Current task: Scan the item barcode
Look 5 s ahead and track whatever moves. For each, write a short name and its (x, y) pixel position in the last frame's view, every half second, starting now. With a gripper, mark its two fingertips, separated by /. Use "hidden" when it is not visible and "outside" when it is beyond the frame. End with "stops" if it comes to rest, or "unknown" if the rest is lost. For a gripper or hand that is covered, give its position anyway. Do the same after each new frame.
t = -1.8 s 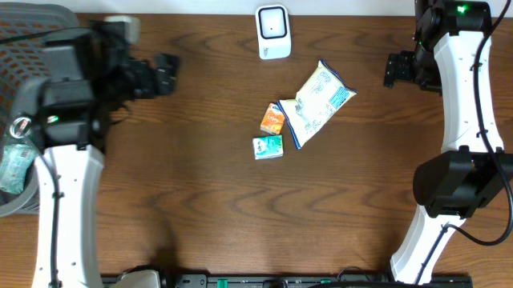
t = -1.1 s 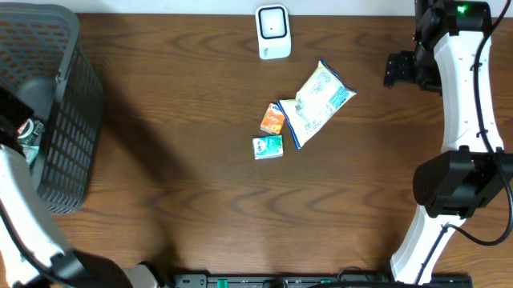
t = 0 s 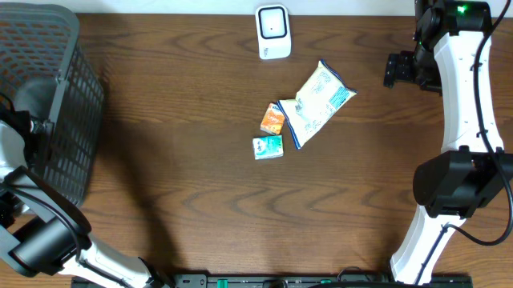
teal wipes packet: hidden (15, 168) hidden hidden (15, 168) hidden hidden hidden (243, 133) stops
robot's left gripper: (6, 165)/(47, 159) outside/(34, 175) (8, 177)/(39, 175) (10, 174)/(32, 173) (17, 171)/(20, 171) outside (85, 52)/(87, 51) (210, 98)/(213, 98) (231, 125)/(241, 125) (228, 117)/(251, 117) (127, 49)/(170, 40)

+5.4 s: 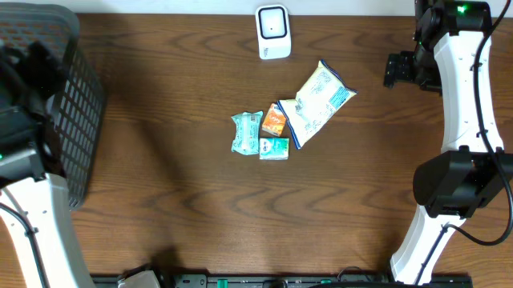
robot's left gripper: outside/(36, 52) outside/(18, 79) outside/(31, 86) outside/(40, 119) outside/(34, 103) (5, 124)/(35, 96) (5, 125)/(33, 96) (14, 132)/(39, 103) (14, 135)/(35, 104) (11, 140)/(30, 109) (12, 141)/(33, 111)

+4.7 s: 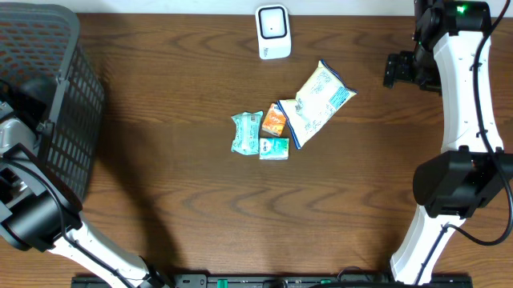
dark green box with round white label: hidden hidden hidden hidden hidden hidden (157, 30) hidden hidden (221, 115) (221, 115)
robot's left gripper: (10, 140)/(29, 108) (15, 144)/(37, 115) (19, 142)/(35, 122) (20, 143)/(36, 124) outside (39, 42)/(52, 18) (167, 58)/(190, 47) (203, 95)/(228, 91) (209, 107)/(235, 104) (203, 95)/(235, 91) (130, 122)/(174, 110)

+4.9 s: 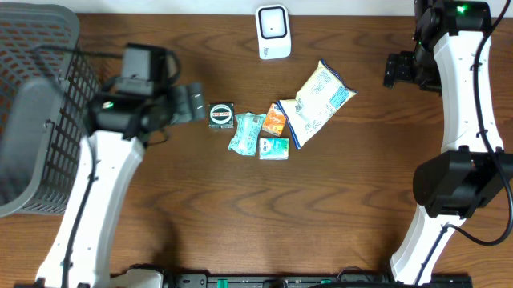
robot's left gripper: (148, 112)/(191, 102) (97, 152)/(139, 132) (84, 164)/(122, 135) stops
robot's right gripper: (393, 85)/(438, 92) (393, 85)/(438, 92) (393, 85)/(438, 92) (386, 77)/(429, 86) (347, 75)/(384, 88) (318, 80)/(354, 87) (298, 81)/(335, 83) (307, 73)/(327, 75) (311, 92)/(320, 93) (339, 127)/(339, 127) (349, 122)/(350, 122)

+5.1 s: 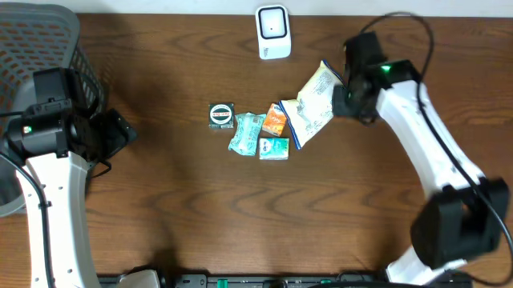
pale yellow snack bag: (317, 104) (317, 104) (316, 107) (323, 120) (325, 123) (325, 123) (327, 123) (332, 122) (337, 122) (326, 106) (329, 106)
robot's right gripper: (345, 104)/(347, 104) (304, 70)/(308, 70) (309, 109)/(309, 109) (326, 130)/(326, 130) (311, 50)/(315, 50) (313, 96)/(315, 96) (302, 97)/(334, 95) (305, 122)/(340, 116) (332, 119)/(332, 119) (308, 95)/(308, 95) (331, 115)/(339, 119)

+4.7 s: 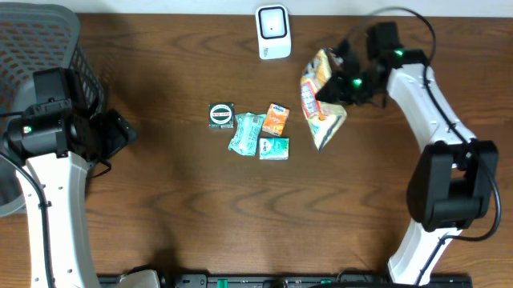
pale yellow snack bag: (322, 99) (334, 111) (346, 123) (337, 128) (322, 131) (307, 134) (307, 134) (312, 137) stops
robot's right gripper: (318, 96)/(318, 96) (345, 121)/(357, 127) (373, 96)/(381, 98) (336, 122)/(350, 121) (304, 125)/(316, 127) (303, 114)/(314, 116) (304, 131)/(307, 130) (318, 139)/(327, 139) (311, 109)/(319, 109) (311, 112)/(316, 112) (324, 121)/(326, 121)

